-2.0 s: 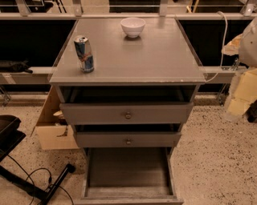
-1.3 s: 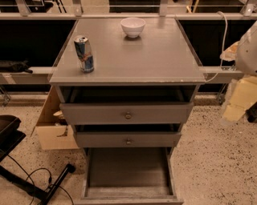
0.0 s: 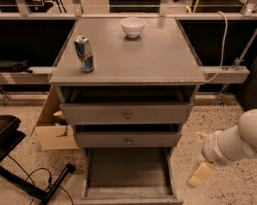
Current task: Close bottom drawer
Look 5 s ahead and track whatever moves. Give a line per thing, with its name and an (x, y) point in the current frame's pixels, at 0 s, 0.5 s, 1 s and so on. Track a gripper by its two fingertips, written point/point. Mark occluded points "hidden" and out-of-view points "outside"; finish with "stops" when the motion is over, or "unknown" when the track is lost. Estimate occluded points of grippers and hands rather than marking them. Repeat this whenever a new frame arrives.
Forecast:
robot gripper with yellow fingers: (190, 185)/(196, 134) (190, 188)/(197, 142) (191, 191)/(200, 147) (184, 199)/(191, 155) (176, 203)/(182, 165) (169, 203)/(173, 178) (164, 203)/(166, 193) (163, 203)/(164, 203) (163, 203)/(164, 203) (163, 203)/(165, 203) (165, 203)/(167, 203)

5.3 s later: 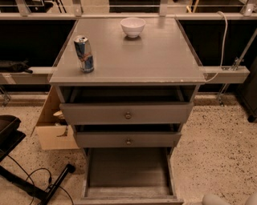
gray wooden drawer: (129, 177) (129, 175) (129, 174) (128, 171) (128, 167) (128, 164) (128, 161) (128, 157) (128, 156) (128, 154) (128, 153)
robot gripper with yellow fingers: (167, 203)/(168, 203) (163, 203)/(164, 203) (160, 203)/(161, 203) (156, 203)/(157, 203) (153, 198)/(153, 195) (153, 194)/(152, 191) (151, 187)/(151, 184) (149, 178)/(149, 176) (149, 174)/(148, 172) (147, 170)/(147, 168) (147, 169)/(147, 166)

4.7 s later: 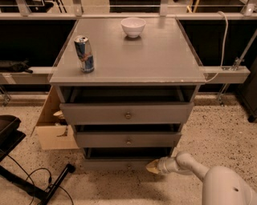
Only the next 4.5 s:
robot gripper with yellow fingers: (147, 169)/(147, 166) (147, 168)/(147, 166) (147, 168)/(147, 165) (144, 176)/(149, 161) (145, 180)/(152, 158) (147, 175)/(151, 162) (149, 169)/(149, 166) (164, 161)/(164, 159) (174, 151)/(174, 149) (181, 145)/(181, 142)

